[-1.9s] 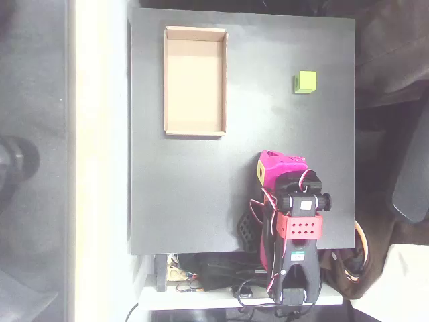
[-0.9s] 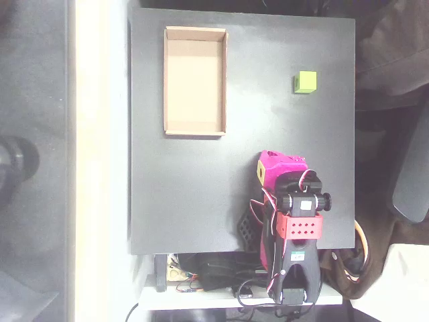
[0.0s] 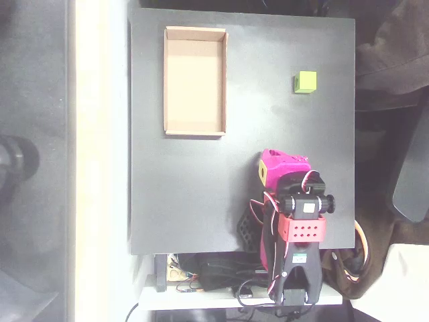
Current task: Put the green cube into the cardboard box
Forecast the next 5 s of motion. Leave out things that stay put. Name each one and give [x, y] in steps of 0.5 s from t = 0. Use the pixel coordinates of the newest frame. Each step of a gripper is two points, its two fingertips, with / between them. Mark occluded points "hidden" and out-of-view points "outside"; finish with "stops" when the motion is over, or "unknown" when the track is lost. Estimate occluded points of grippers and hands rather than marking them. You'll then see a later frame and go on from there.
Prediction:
gripper: [268, 152]/[268, 152] [283, 126]/[283, 126] [302, 79]/[302, 79] [340, 66]/[340, 66] [346, 64]/[357, 67] [331, 68]/[362, 73] [316, 78]/[345, 82] [313, 71]/[340, 75] [294, 70]/[321, 71] [288, 79]/[314, 80] [290, 87]/[314, 89]

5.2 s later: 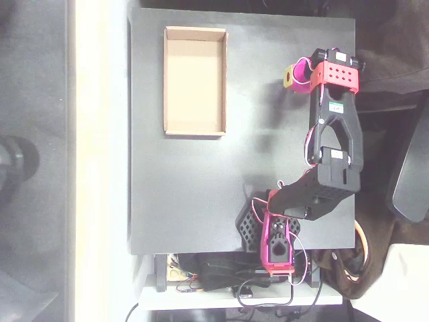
green cube: [305, 82] [302, 82] hidden hidden [320, 32] [281, 38] [224, 48] [204, 57] hidden hidden hidden
gripper: [289, 87]/[313, 88] [293, 87]/[304, 88] [298, 79]/[310, 80] [320, 50]/[335, 52] [321, 33]/[339, 33] [259, 36]/[277, 30] [206, 54]/[221, 44] [196, 70]/[208, 62] [198, 87]/[208, 79] [191, 83]/[201, 75] [189, 84]/[199, 76]

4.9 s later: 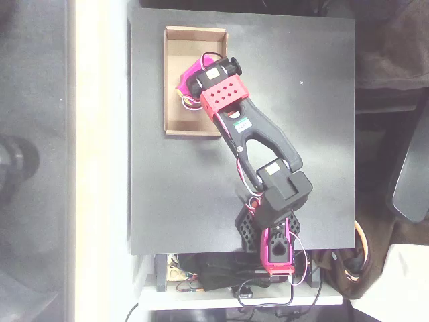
gripper: [189, 84]/[199, 76] [189, 84]/[201, 74] [185, 67]/[199, 56] [212, 26]/[232, 15] [282, 8]/[308, 2] [322, 12]/[328, 11] [310, 61]/[310, 61] [286, 99]/[286, 99] [274, 119]/[274, 119] [270, 128]/[270, 128] [266, 153]/[266, 153]

